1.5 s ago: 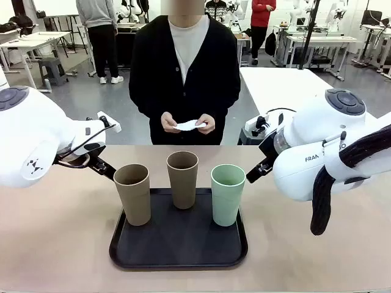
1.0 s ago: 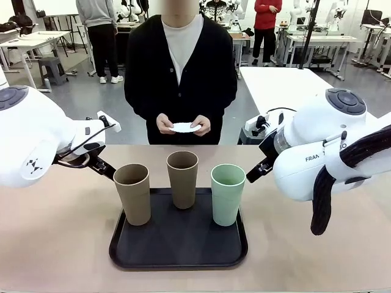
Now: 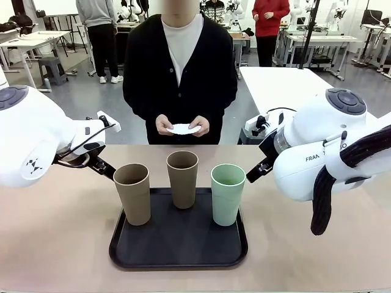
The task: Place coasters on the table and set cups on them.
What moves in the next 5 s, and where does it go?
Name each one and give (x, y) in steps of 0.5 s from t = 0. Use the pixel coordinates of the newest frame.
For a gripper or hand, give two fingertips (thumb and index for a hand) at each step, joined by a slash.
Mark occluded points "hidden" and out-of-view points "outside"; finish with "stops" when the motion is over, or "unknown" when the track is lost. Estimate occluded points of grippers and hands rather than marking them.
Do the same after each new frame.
white scalloped coaster: (187, 129) (186, 128) (185, 128) (185, 128) (185, 129) (184, 127) (183, 125) (184, 124) (186, 125) (221, 140) (255, 155)
hand on the right: (189, 128)/(192, 134) (189, 127)/(192, 133) (189, 126)/(191, 132) (189, 127)/(191, 133) (188, 128)/(191, 134) (187, 126)/(190, 132) (187, 124)/(189, 130) (188, 123)/(189, 129) (193, 125)/(192, 129) (211, 129)/(212, 134) (228, 133)/(231, 139)
robot's left gripper: (117, 180)/(98, 167) (106, 156)/(84, 145) (65, 178)/(43, 162) (58, 176)/(34, 159) (41, 135)/(28, 146) outside outside outside stops
robot's right gripper: (270, 165)/(249, 179) (284, 149)/(262, 162) (331, 164)/(303, 183) (329, 167)/(300, 185) (336, 143)/(326, 138) outside outside outside stops

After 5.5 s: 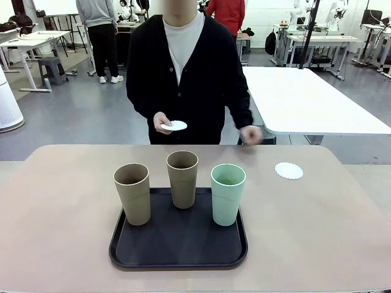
hand on the right: (246, 138)/(251, 143) (177, 126)/(177, 131) (174, 126)/(174, 131) (175, 126)/(174, 131) (180, 125)/(179, 131) (184, 125)/(183, 130) (185, 125)/(183, 130) (186, 124)/(184, 129) stops
robot's right gripper: outside outside (381, 122)/(375, 98) (322, 141)/(309, 149) (307, 179)/(311, 195) (306, 180)/(310, 196) (300, 173)/(309, 191) (285, 164)/(297, 186) (266, 175)/(271, 194) (260, 175)/(264, 194) (260, 176)/(264, 194)

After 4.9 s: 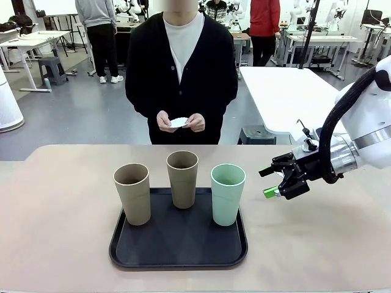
robot's right gripper: (260, 176)/(264, 194) (252, 176)/(255, 195) (244, 182)/(248, 202) (249, 180)/(255, 201) (253, 183)/(261, 203) (248, 178)/(254, 199) (239, 184)/(245, 205) (237, 184)/(242, 205) (232, 185)/(236, 205) (227, 187)/(231, 207) (223, 190)/(228, 210)

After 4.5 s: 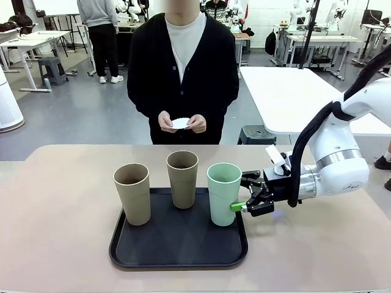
mint green cup: (224, 193) (222, 194) (220, 194) (219, 195) (218, 194) (222, 187) (245, 161) (260, 148) (275, 136) (317, 108) (320, 110)
robot's right gripper: (227, 187)/(231, 207) (223, 190)/(228, 210) (217, 193)/(222, 213) (213, 193)/(218, 213) (206, 202)/(208, 211) (209, 196)/(213, 213) (238, 161)/(241, 176) (249, 157)/(253, 171) (266, 142)/(271, 153) (304, 116)/(310, 122) (307, 117)/(314, 123)

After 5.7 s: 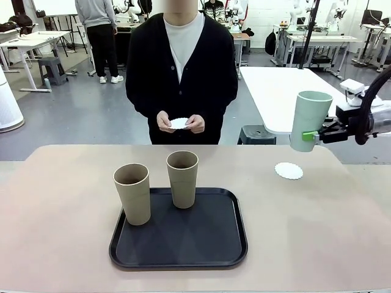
mint green cup: (309, 121) (304, 127) (298, 136) (296, 139) (296, 139) (295, 146) (294, 147) (295, 149) (295, 150) stops
robot's right gripper: (295, 128)/(302, 138) (292, 133)/(298, 142) (287, 141)/(293, 150) (285, 145)/(291, 153) (285, 145)/(291, 153) (284, 153)/(291, 161) (283, 152)/(290, 161) (283, 153)/(291, 163) (283, 154)/(291, 164) (283, 155)/(291, 165) (284, 155)/(294, 166)

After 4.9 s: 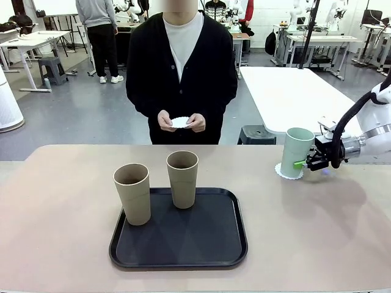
robot's right gripper: (284, 155)/(293, 166) (285, 157)/(295, 169) (286, 158)/(297, 170) (293, 158)/(303, 170) (310, 153)/(317, 164) (334, 141)/(329, 152) (346, 137)/(329, 150) (350, 138)/(329, 150) (353, 138)/(332, 150) (353, 138)/(332, 150) (362, 142)/(344, 138)

